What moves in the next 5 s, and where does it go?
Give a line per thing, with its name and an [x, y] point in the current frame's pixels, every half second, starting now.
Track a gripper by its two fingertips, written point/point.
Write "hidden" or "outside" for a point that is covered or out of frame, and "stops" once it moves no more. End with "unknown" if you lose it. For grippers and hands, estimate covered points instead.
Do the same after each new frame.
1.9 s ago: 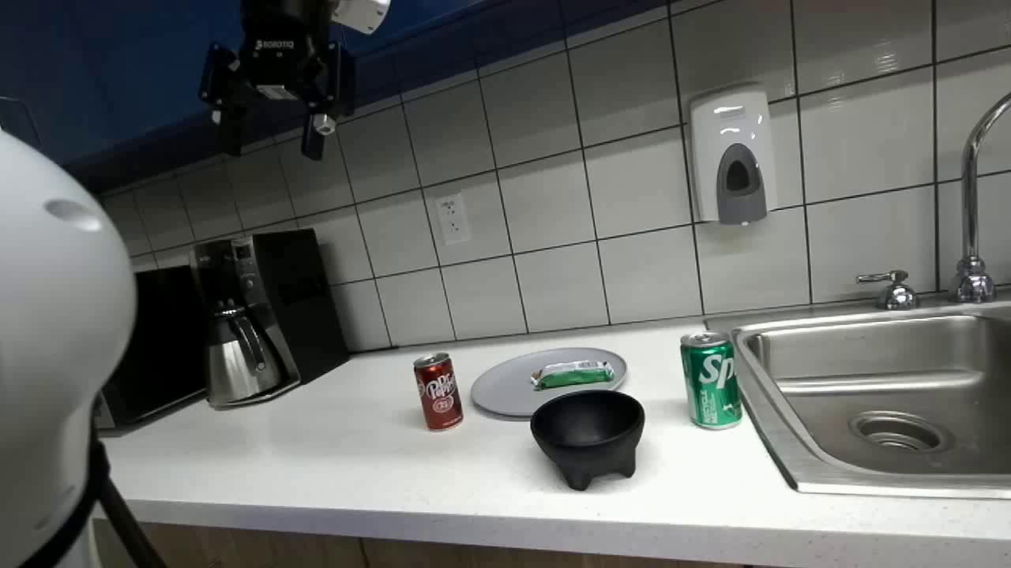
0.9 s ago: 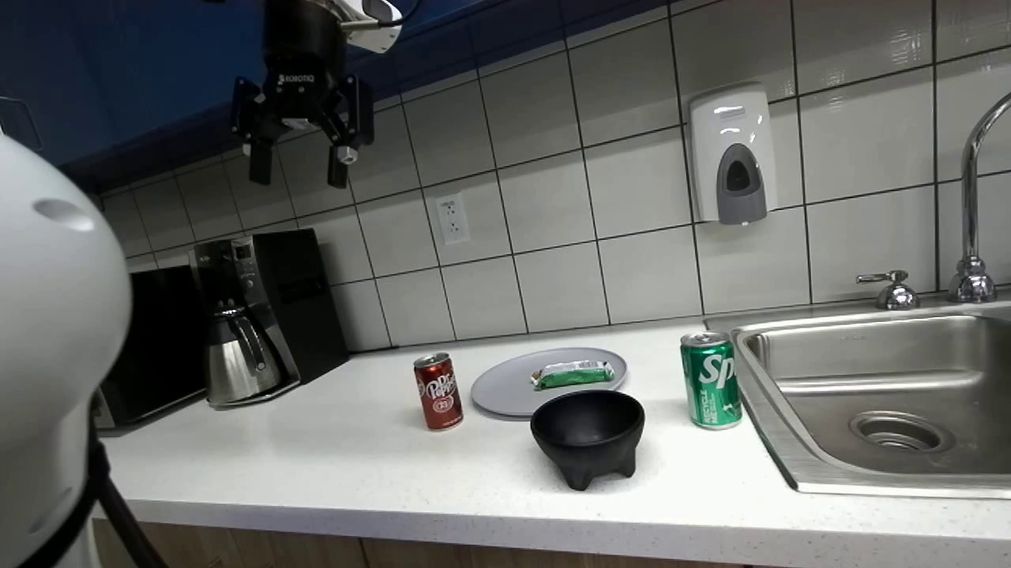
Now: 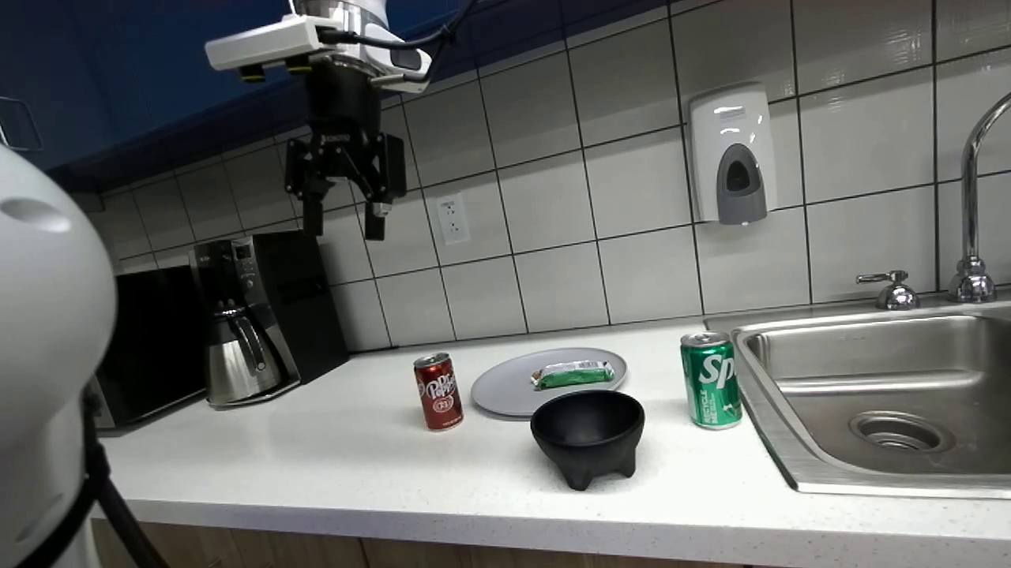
gripper: [377, 239]/[317, 235] [410, 264]/[358, 257] [440, 287]/[396, 278] [463, 306]/[426, 295] [488, 309]/[456, 296] [509, 310]/[482, 298] [527, 321]/[503, 308] [545, 338]/[524, 325] [560, 354]/[542, 341] [564, 364]/[547, 352] [566, 373]/[550, 362]

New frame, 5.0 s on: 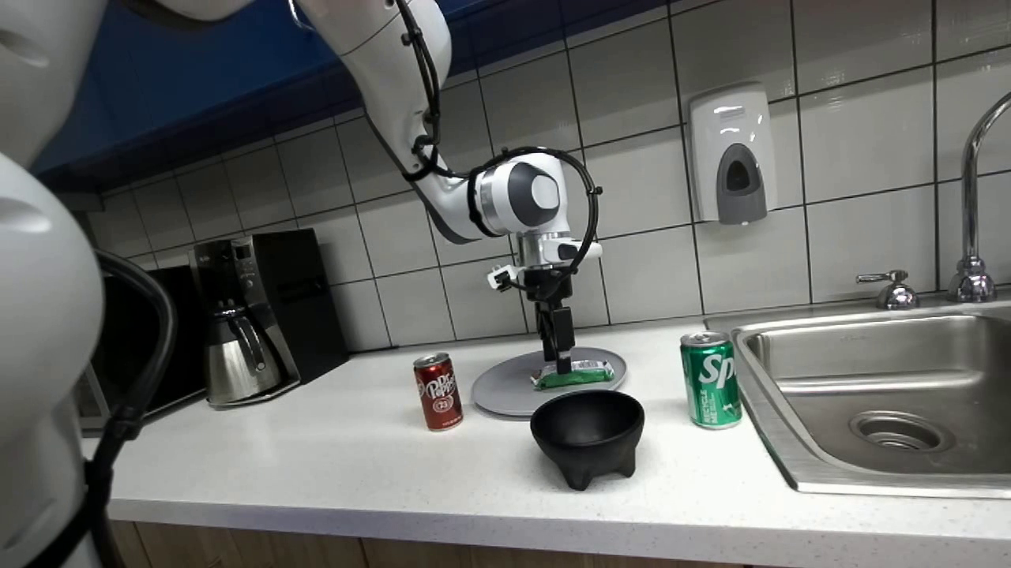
green and white snack bar: [572, 374] [572, 374] [572, 374] [572, 372] [566, 356] [567, 343] [579, 337] [598, 334] [616, 331] [624, 327] [629, 319]
gripper: [566, 373]/[550, 362] [570, 378]/[554, 367] [567, 382]/[558, 375] [566, 380]/[559, 375] [560, 362]/[553, 357] [560, 349]/[553, 344] [567, 342]/[560, 337] [592, 337]/[582, 332] [611, 340]/[598, 335] [621, 338]/[607, 333] [626, 324]/[612, 320]

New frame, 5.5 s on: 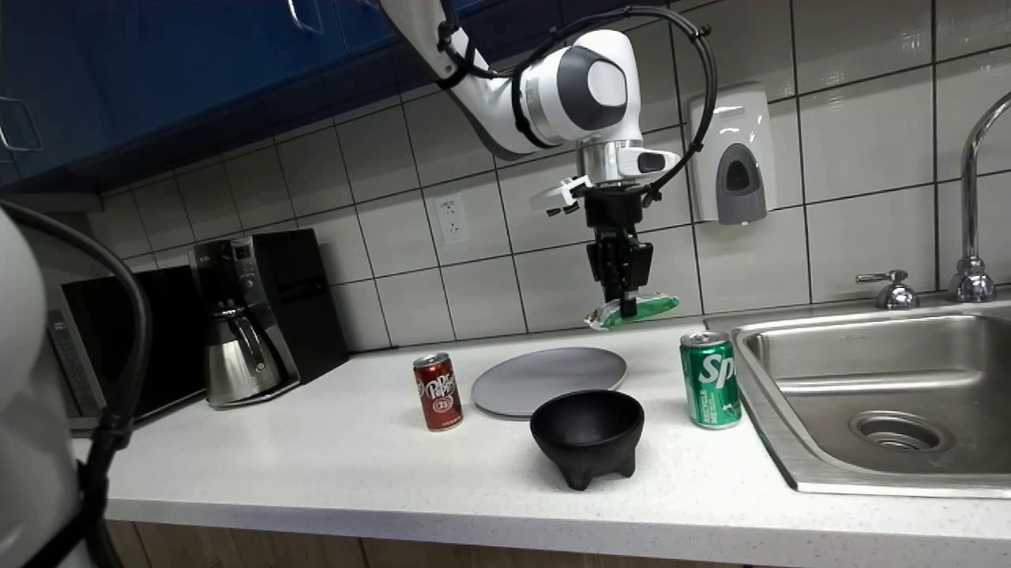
green and white snack bar: [632, 311] [642, 311] [646, 317] [651, 325] [654, 336] [658, 349] [660, 364] [660, 375] [660, 383] stops
gripper: [631, 317]/[616, 313] [641, 316]/[626, 313] [645, 322]/[630, 319] [649, 331]/[634, 328] [651, 343]/[636, 339] [657, 354]/[642, 351] [660, 368]/[645, 365] [661, 378]/[645, 374] [667, 378]/[641, 372] [668, 361]/[632, 354] [647, 348]/[612, 341]

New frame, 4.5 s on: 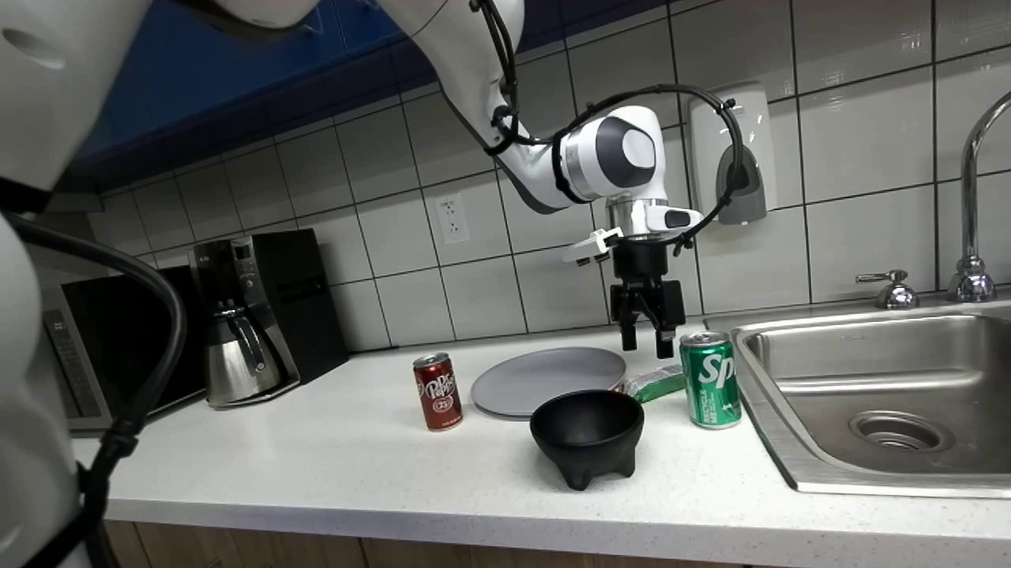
gripper: [667, 360]/[631, 353] [645, 347]/[610, 340] [610, 342]/[576, 334] [591, 345]/[557, 334] [593, 346]/[558, 333] [591, 347]/[556, 334] [596, 350]/[564, 337] [609, 354]/[583, 343] [640, 361]/[613, 347] [684, 377]/[652, 358] [707, 380]/[674, 361]

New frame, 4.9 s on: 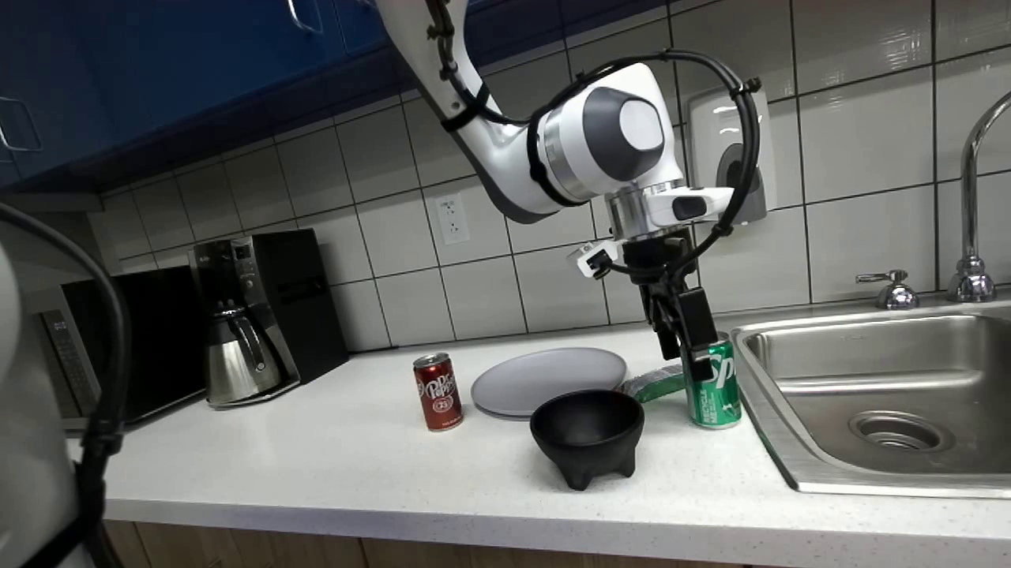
green Sprite can: [711, 380] [711, 380] [711, 380] [700, 367] [688, 353] [675, 340] [653, 327] [632, 323] [609, 327] [595, 333] [588, 340]
gripper: [705, 381]/[672, 362] [724, 377]/[689, 358] [724, 383]/[699, 369] [724, 382]/[700, 369] [711, 360]/[688, 348] [689, 342]/[666, 332] [665, 325]/[643, 319] [648, 319]/[626, 316] [620, 326]/[598, 324] [607, 329]/[586, 327] [598, 335]/[576, 333]

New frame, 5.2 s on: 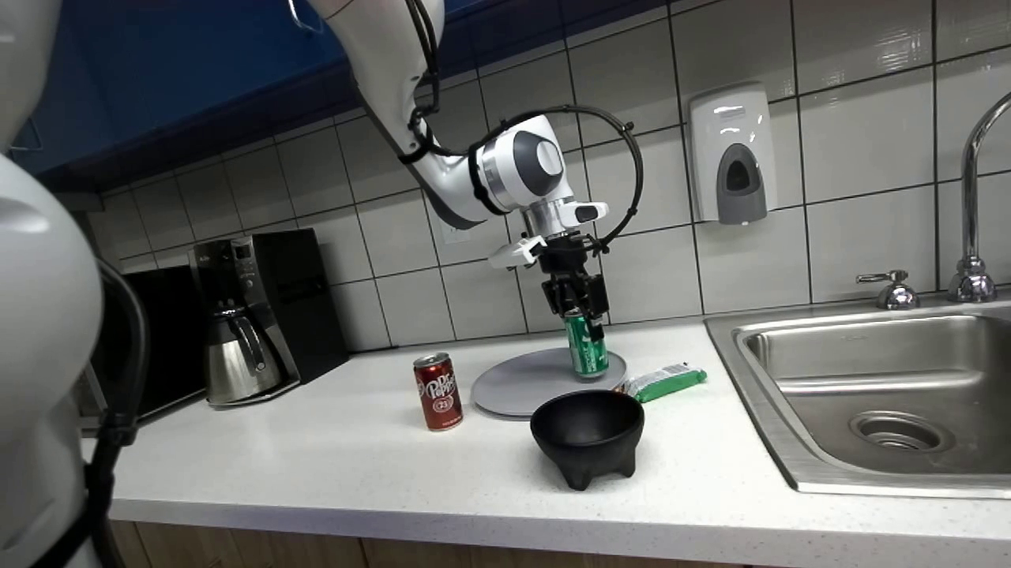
gripper: [599, 340]/[576, 338] [603, 347]/[580, 344] [608, 339]/[574, 336] [600, 327]/[567, 324] [575, 322]/[541, 320] [541, 326]/[508, 324] [515, 334]/[482, 332] [513, 335]/[480, 334] [514, 336]/[480, 334] [510, 331]/[472, 331] [483, 333]/[444, 335]

